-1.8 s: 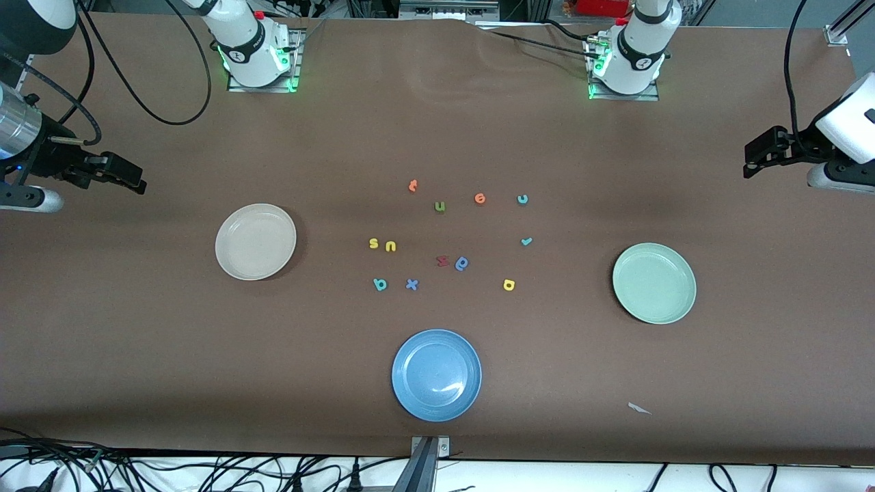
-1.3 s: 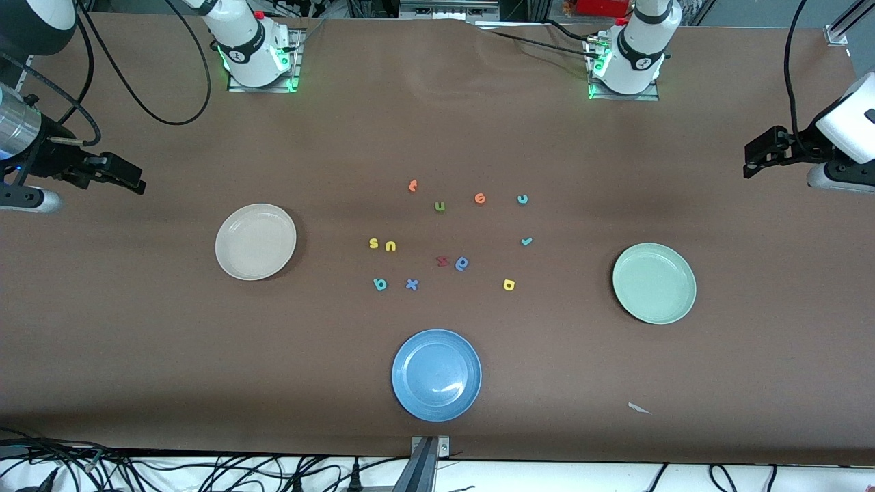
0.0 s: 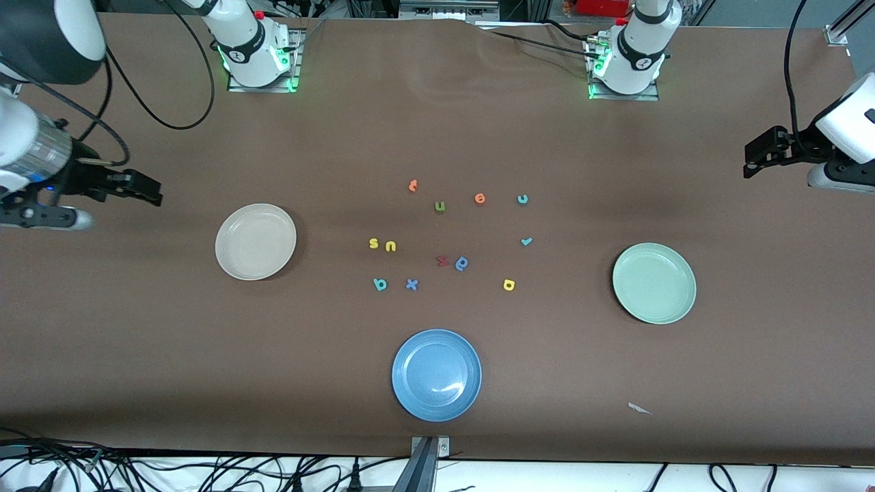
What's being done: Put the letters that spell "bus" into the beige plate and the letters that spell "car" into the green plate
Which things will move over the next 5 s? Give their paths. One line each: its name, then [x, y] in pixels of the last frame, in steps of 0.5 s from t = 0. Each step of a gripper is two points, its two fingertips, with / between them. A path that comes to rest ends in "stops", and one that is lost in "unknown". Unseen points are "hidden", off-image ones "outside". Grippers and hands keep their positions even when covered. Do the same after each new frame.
robot's left gripper: [748, 170]/[808, 177] [731, 172]/[788, 179] [621, 212]/[667, 222] [549, 208]/[589, 214] [517, 198]/[554, 201] [512, 201]/[545, 203] [508, 196]/[538, 199] [509, 193]/[534, 196] [512, 195]/[529, 197] [515, 196]/[526, 197] [518, 202]/[528, 203]
robot's right gripper: [107, 197]/[157, 201] [202, 220]/[248, 226] [285, 225]/[320, 245] [341, 222]/[362, 252] [365, 230]/[378, 258] [367, 233]/[377, 259] [371, 241]/[376, 256] [369, 246]/[373, 255] [295, 239]/[301, 248] [256, 239]/[263, 246] [253, 227]/[277, 248]

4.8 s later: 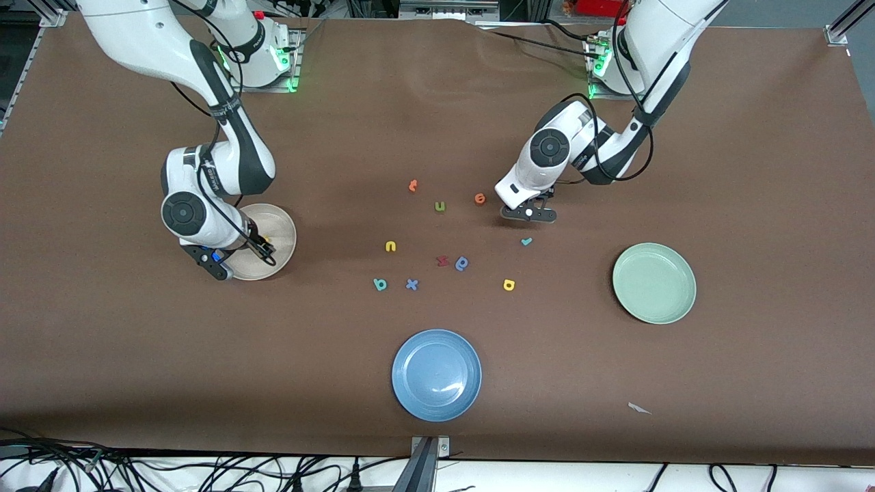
yellow letter u: [391, 246] [391, 246] hidden hidden hidden hidden hidden hidden hidden hidden [246, 254]
robot's left gripper: [516, 196]/[525, 197] [534, 221]/[545, 222] [602, 257]/[613, 259] [652, 276]/[665, 280] [610, 280]/[646, 292] [539, 254]/[574, 261] [515, 233]/[545, 238] [512, 233]/[537, 236] [518, 238]/[540, 241] [519, 238]/[533, 239] [521, 241]/[531, 242]
robot's right gripper: [253, 233]/[268, 247] [292, 218]/[317, 243] [363, 219]/[390, 237] [375, 242]/[401, 250] [383, 248]/[400, 253] [379, 250]/[389, 253] [302, 259]/[313, 261] [247, 256]/[258, 257] [237, 256]/[265, 258] [301, 256]/[338, 252] [359, 279]/[393, 269]

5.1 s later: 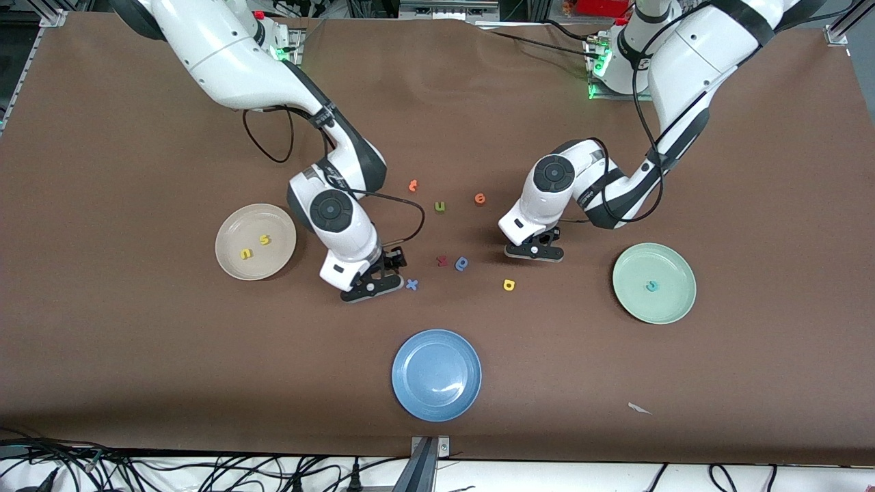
robot's left gripper: [522, 241]/[531, 242] [523, 242]/[530, 242] [530, 248]/[537, 249] [592, 275]/[600, 276] [647, 283]/[655, 286] [624, 283]/[654, 293] [538, 271]/[575, 277] [498, 279]/[533, 279] [496, 282]/[524, 281] [498, 283]/[518, 282] [502, 285]/[518, 285]
robot's right gripper: [365, 280]/[396, 271] [361, 290]/[386, 281] [373, 292]/[383, 288] [319, 299]/[330, 296] [247, 261]/[258, 259] [231, 261]/[263, 252] [197, 263]/[241, 258] [109, 240]/[161, 242] [101, 197]/[146, 202] [91, 177]/[140, 183] [93, 181]/[141, 187]

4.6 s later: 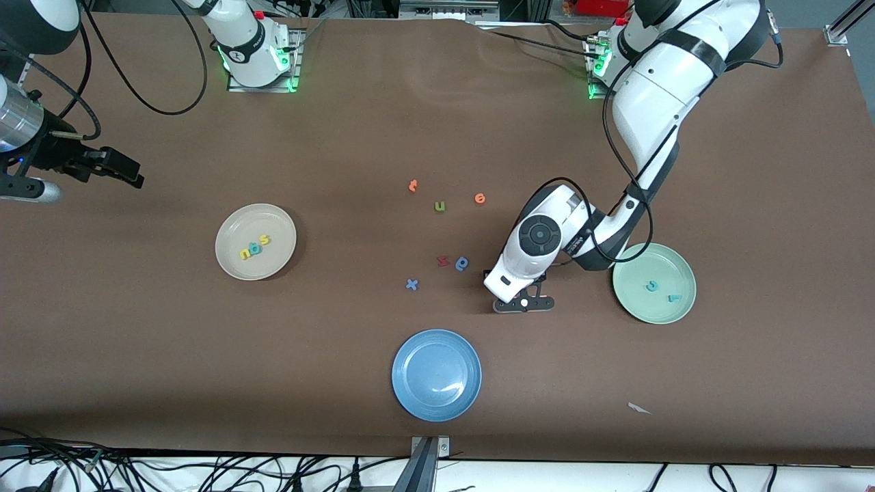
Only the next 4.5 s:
robot's left gripper: [498, 284]/[519, 283] [502, 285]/[517, 285] [504, 286]/[514, 285] [561, 303]/[573, 304] [642, 296]/[653, 299] [655, 288]/[679, 297] [657, 282]/[698, 293] [675, 267]/[720, 274] [730, 212]/[784, 215] [746, 170]/[804, 175]

